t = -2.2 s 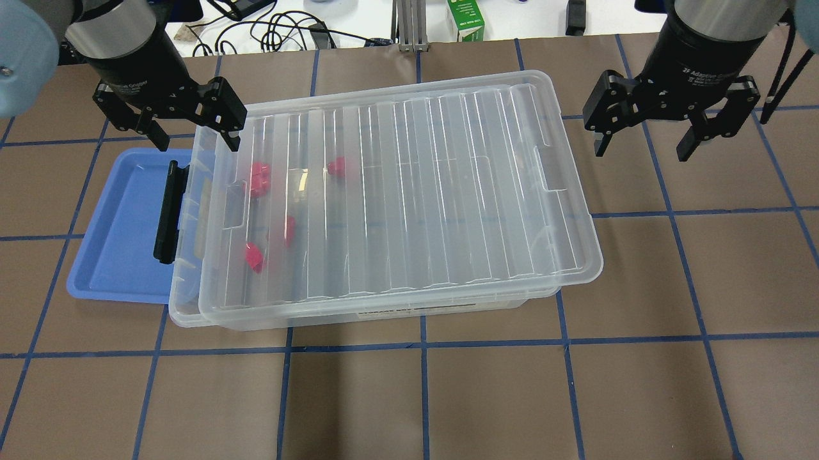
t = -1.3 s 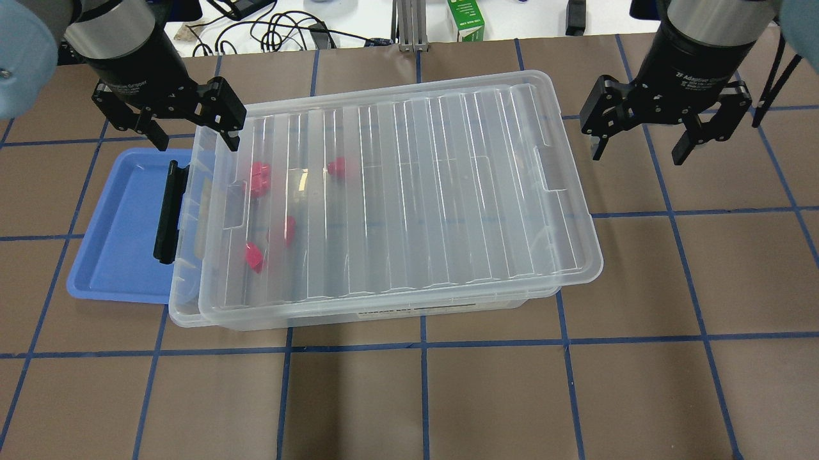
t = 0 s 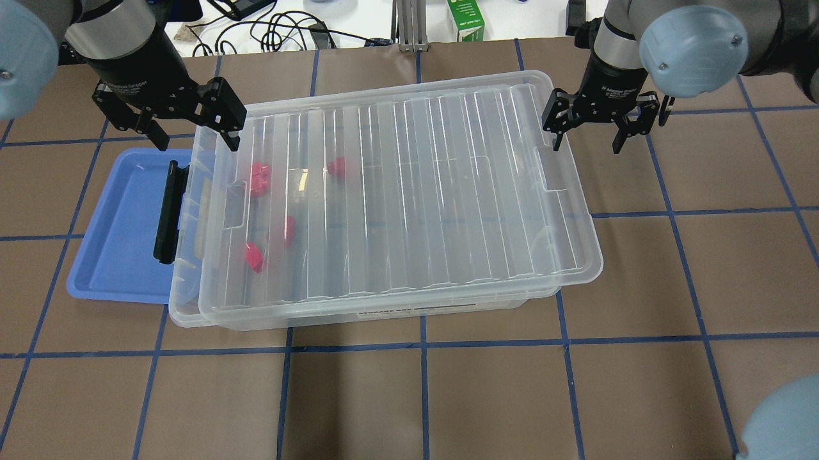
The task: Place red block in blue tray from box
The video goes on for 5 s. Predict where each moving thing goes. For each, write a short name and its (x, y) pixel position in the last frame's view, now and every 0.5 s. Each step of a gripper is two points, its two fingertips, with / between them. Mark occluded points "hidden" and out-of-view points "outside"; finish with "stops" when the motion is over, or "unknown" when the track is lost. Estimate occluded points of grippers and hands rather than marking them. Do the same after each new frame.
clear plastic box lid: (393, 195) (393, 195) (393, 195) (399, 195) (409, 194) (419, 193) (440, 192) (457, 192) (478, 190) (495, 189) (502, 189)
robot's right gripper: (558, 146)/(613, 149) (556, 151)/(611, 154) (556, 151)/(610, 154) (560, 150)/(614, 152) (573, 147)/(627, 149) (579, 146)/(633, 148) (601, 144)/(656, 146) (619, 144)/(674, 145) (641, 144)/(695, 145) (656, 144)/(711, 145) (666, 147)/(721, 145)

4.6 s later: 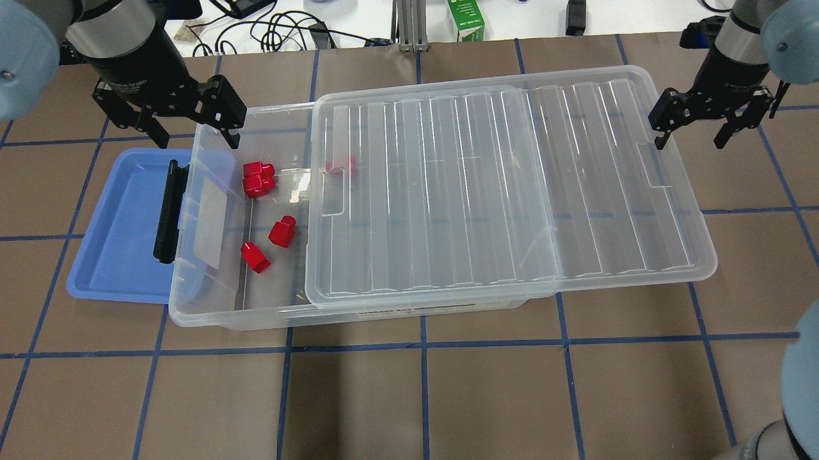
robot's left gripper: (170, 143)/(235, 142) (171, 143)/(235, 142) (171, 143)/(235, 142) (171, 143)/(235, 142) (174, 145)/(237, 145) (203, 173)/(258, 178) (240, 213)/(286, 220) (257, 223)/(300, 230) (263, 226)/(304, 232) (265, 228)/(305, 234) (274, 231)/(300, 235)
robot's right gripper: (659, 145)/(714, 145) (666, 147)/(721, 145) (672, 147)/(727, 145) (674, 138)/(732, 136) (688, 128)/(754, 125) (677, 132)/(751, 129) (626, 146)/(698, 140) (598, 151)/(669, 145) (589, 150)/(658, 145) (591, 149)/(659, 145) (586, 144)/(653, 141)

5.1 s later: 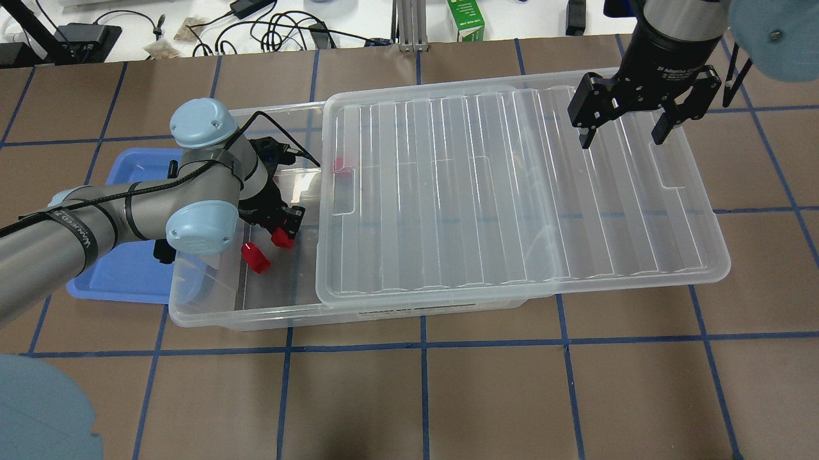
clear plastic box lid: (509, 188) (509, 188) (509, 188) (509, 188) (509, 188) (509, 188) (509, 188) (508, 188) (507, 188) (502, 188) (486, 189)
red block: (283, 234) (269, 212) (234, 180) (186, 185) (138, 190) (129, 201) (152, 218) stops
robot's left gripper: (278, 233)/(296, 235) (271, 217)/(287, 219) (229, 177)/(247, 179) (150, 162)/(170, 163) (105, 179)/(121, 181) (132, 208)/(146, 209) (145, 220)/(166, 222) (129, 193)/(167, 198) (102, 155)/(148, 159) (136, 133)/(190, 140) (170, 137)/(230, 143)
robot's right gripper: (586, 144)/(653, 140) (587, 143)/(654, 140) (587, 143)/(653, 140) (602, 141)/(669, 139) (684, 131)/(751, 132) (731, 135)/(792, 130) (728, 149)/(785, 144) (713, 157)/(767, 154) (700, 160)/(753, 157) (688, 161)/(740, 158) (670, 159)/(723, 157)

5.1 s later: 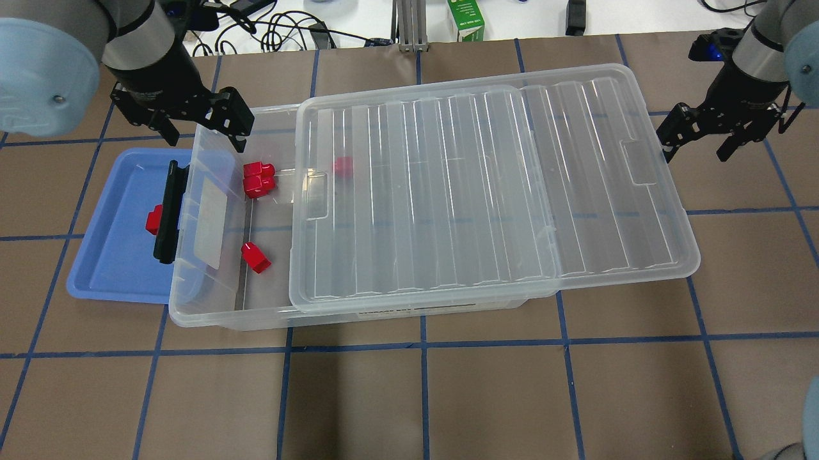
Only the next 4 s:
clear plastic box lid: (481, 189) (460, 190) (440, 192) (418, 193) (400, 195) (394, 195) stops
robot's left gripper: (180, 141)/(242, 146) (184, 149)/(248, 152) (179, 148)/(244, 150) (176, 143)/(241, 145) (164, 137)/(230, 137) (157, 135)/(222, 134) stops
robot's right gripper: (664, 158)/(717, 157) (642, 157)/(696, 157) (622, 156)/(676, 158) (601, 157)/(656, 160) (581, 160)/(635, 164) (578, 160)/(632, 165) (577, 156)/(631, 160) (590, 137)/(652, 141) (586, 147)/(655, 148)

